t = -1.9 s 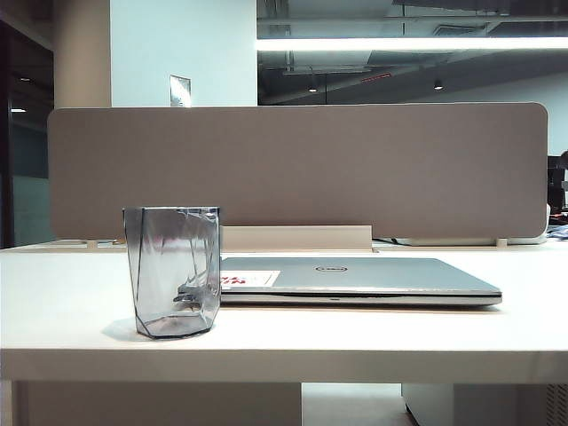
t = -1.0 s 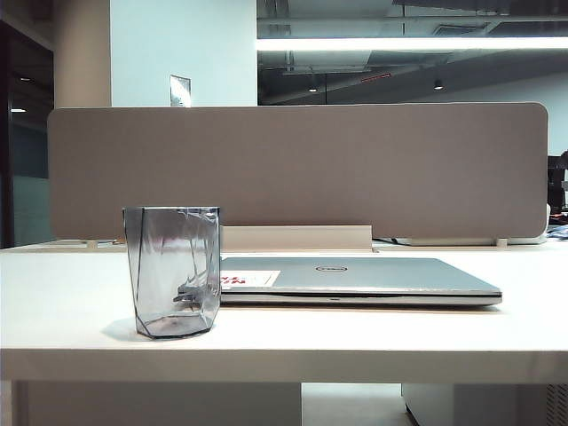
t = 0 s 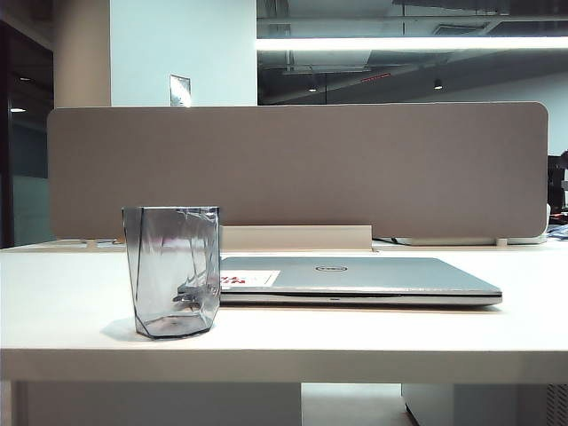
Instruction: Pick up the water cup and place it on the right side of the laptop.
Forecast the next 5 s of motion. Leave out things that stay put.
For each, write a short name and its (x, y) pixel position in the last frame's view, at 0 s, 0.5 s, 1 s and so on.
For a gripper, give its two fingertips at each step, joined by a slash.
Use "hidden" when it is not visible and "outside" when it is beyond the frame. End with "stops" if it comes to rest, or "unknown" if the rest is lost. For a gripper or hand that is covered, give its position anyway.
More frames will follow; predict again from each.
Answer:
robot's right gripper: outside outside (489, 120)/(490, 120) (394, 179)/(395, 179) (320, 201)/(320, 202) (264, 241)/(269, 243) (228, 247)/(233, 249) (225, 262)/(236, 264) (212, 260)/(225, 263) (208, 258)/(222, 260) (192, 257)/(206, 259)

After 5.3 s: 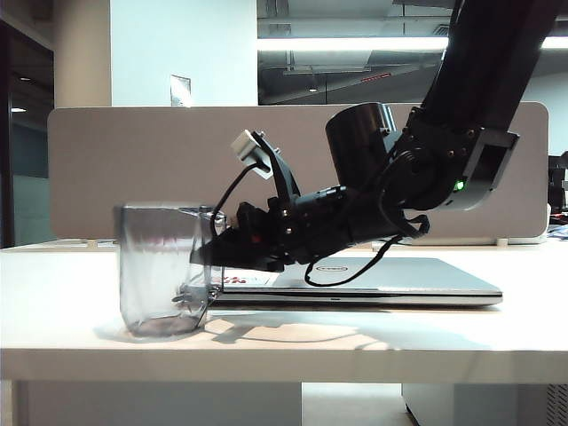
clear faceted water cup: (167, 270) (182, 232) (202, 164) (308, 94) (426, 116) (506, 147) (519, 193) (520, 214) (521, 235) (520, 246) (519, 251)
robot's right gripper: (193, 258)/(198, 259) (196, 259)/(197, 260) (227, 166)/(229, 167) (328, 115)/(329, 116) (468, 130)/(470, 131) (537, 148)/(540, 149) (553, 200)/(555, 201) (554, 234)/(556, 234) (558, 242)/(560, 242) (559, 246)/(562, 246) (558, 261)/(566, 261)

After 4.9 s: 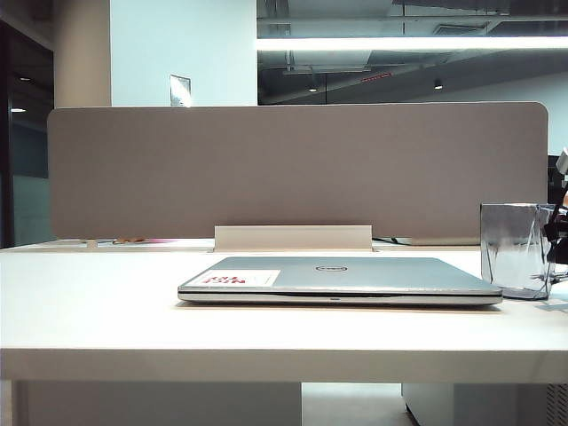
clear faceted water cup: (519, 251) (518, 251) (523, 251) (528, 251) (529, 251) stops
robot's right gripper: (558, 260)/(566, 260) (559, 262)/(566, 263) (561, 255)/outside outside (565, 250)/outside outside outside outside outside outside outside

